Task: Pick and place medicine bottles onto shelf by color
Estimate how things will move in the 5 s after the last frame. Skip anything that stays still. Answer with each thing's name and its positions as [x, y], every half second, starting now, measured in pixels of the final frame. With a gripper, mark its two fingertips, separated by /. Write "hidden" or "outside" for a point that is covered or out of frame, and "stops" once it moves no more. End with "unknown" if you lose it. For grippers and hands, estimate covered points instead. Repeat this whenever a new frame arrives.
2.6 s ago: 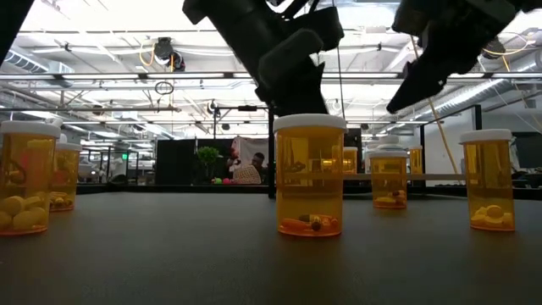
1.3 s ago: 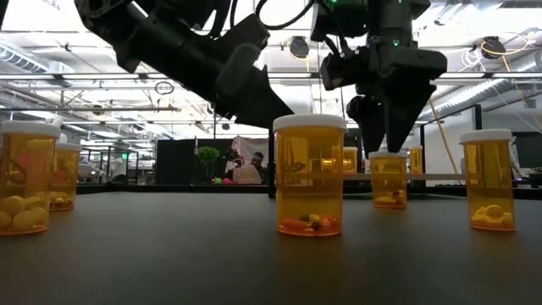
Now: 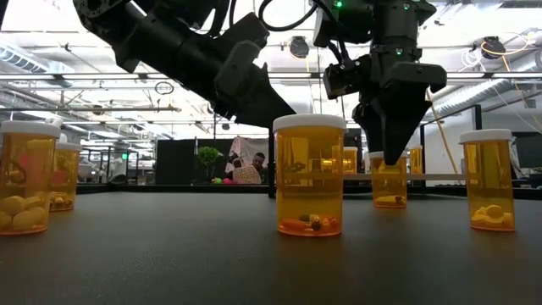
amber bottle with small pills: [389, 180] [375, 156] [362, 132] [349, 108] [357, 119] [355, 120] [355, 133] [355, 145] [356, 158] stops
left gripper: [317, 138]/[303, 140] [317, 138]/[303, 140] [317, 138]/[304, 139] [318, 137]/[304, 139] [318, 137]/[304, 139] [318, 137]/[304, 139] [318, 137]/[304, 139] [318, 137]/[304, 139] [318, 137]/[304, 139] [322, 110]/[309, 117] [325, 84]/[315, 96]
right gripper: [390, 165]/[380, 164] [377, 142]/[368, 141] [363, 119]/[356, 118] [349, 96]/[344, 95] [357, 109]/[354, 108] [354, 112]/[351, 111] [355, 124]/[352, 123] [355, 136]/[353, 134] [356, 147]/[353, 146] [362, 116]/[359, 114] [368, 85]/[366, 82]

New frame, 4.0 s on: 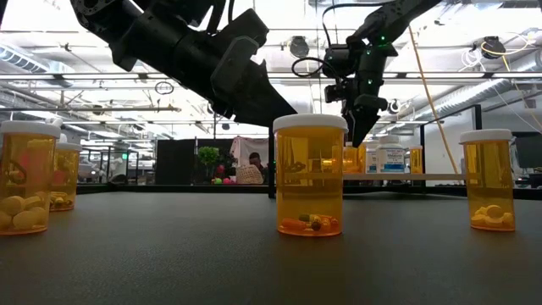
left gripper: [318, 137]/[304, 139] [322, 110]/[309, 117] [325, 84]/[315, 96] [329, 57]/[320, 75] outside outside outside [469, 30]/[439, 46] [491, 79]/[448, 94] [510, 104]/[464, 119] [520, 124]/[473, 136]
right gripper: [356, 147]/[353, 146] [362, 116]/[359, 114] [368, 85]/[366, 82] [373, 54]/[372, 50] [379, 73]/[377, 68] [410, 81]/[406, 76] [418, 81]/[415, 77] [425, 86]/[422, 82] [434, 90]/[430, 86] stops

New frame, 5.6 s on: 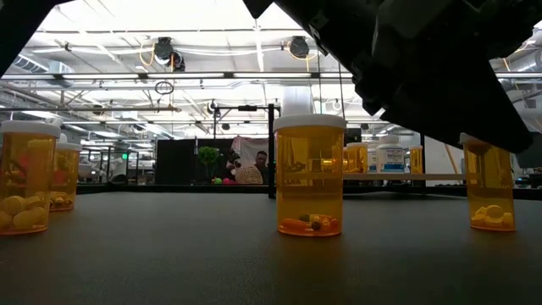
amber bottle with round tablets: [489, 180] [481, 152] [473, 124] [369, 1] hidden hidden hidden hidden [348, 17] [349, 48] [350, 66]
left gripper: [527, 149]/[481, 151] [509, 117]/[467, 122] [491, 85]/[452, 94] outside outside outside outside outside outside outside [336, 36]/[327, 39]
right gripper: [436, 91]/[433, 87] [431, 88]/[427, 83] [425, 84]/[422, 80] [386, 60]/[385, 57] [356, 33]/[362, 35] [348, 3]/[356, 8] [348, 9]/[351, 18] [349, 16]/[346, 27] [350, 27]/[343, 41] [355, 57]/[349, 71] [359, 75]/[352, 88]

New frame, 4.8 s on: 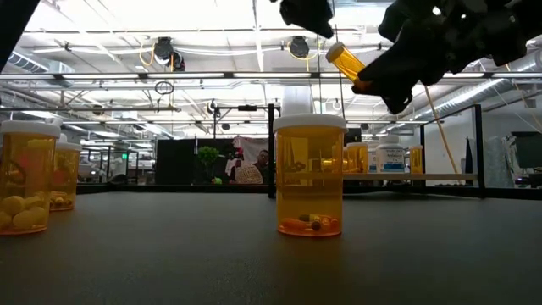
amber bottle with round tablets: [350, 67] [350, 65] [349, 62] [349, 60] [349, 59] [349, 58] [331, 57] [315, 57] [306, 58] [322, 61] [323, 59]
left gripper: [331, 36]/[325, 33] [343, 36]/[330, 47] [344, 38]/[328, 47] [344, 45]/[330, 50] [344, 47]/[331, 51] [344, 47]/[331, 51] [327, 47]/[317, 49] [312, 52]/[304, 52] [304, 56]/[298, 55] [319, 57]/[313, 55] [319, 55]/[313, 54]
right gripper: [358, 75]/[352, 89] [360, 75]/[352, 87] [358, 71]/[351, 84] [358, 69]/[351, 82] [358, 69]/[351, 81] [359, 65]/[350, 81] [388, 47]/[373, 75] [389, 78]/[382, 93] [381, 92]/[382, 99] [340, 60]/[346, 65] [320, 81]/[325, 84]

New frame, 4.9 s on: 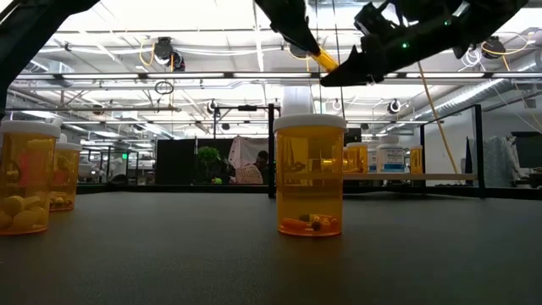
amber bottle with round tablets: [324, 58] [322, 60] [322, 59] [324, 57] [334, 47] [350, 33] [356, 26] [355, 20] [345, 13] stops
left gripper: [319, 55]/[313, 53] [318, 56]/[312, 54] [318, 55]/[313, 53] [323, 48]/[317, 47] [322, 48]/[316, 49] [317, 50]/[311, 55] [319, 53]/[313, 59] [337, 4]/[328, 16] [346, 2]/[339, 14] [349, 4]/[342, 14] [350, 6]/[344, 15]
right gripper: [320, 81]/[325, 85] [322, 79]/[325, 82] [321, 77]/[324, 81] [320, 72]/[323, 77] [328, 63]/[330, 68] [342, 52]/[345, 56] [348, 45]/[350, 50] [347, 33]/[344, 40] [334, 24]/[332, 33] stops

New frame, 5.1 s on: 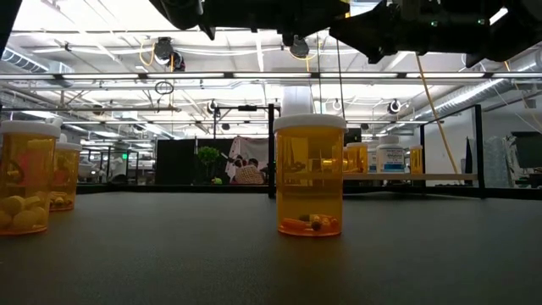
left gripper: [350, 7]/[344, 15] [350, 8]/[344, 16] [363, 13]/[354, 24] [361, 13]/[353, 23] [359, 10]/[351, 19] [357, 7]/[349, 15] [355, 5]/[348, 11] [356, 3]/[349, 9] [356, 3]/[349, 8] [355, 4]/[349, 9] [351, 16]/[345, 21]

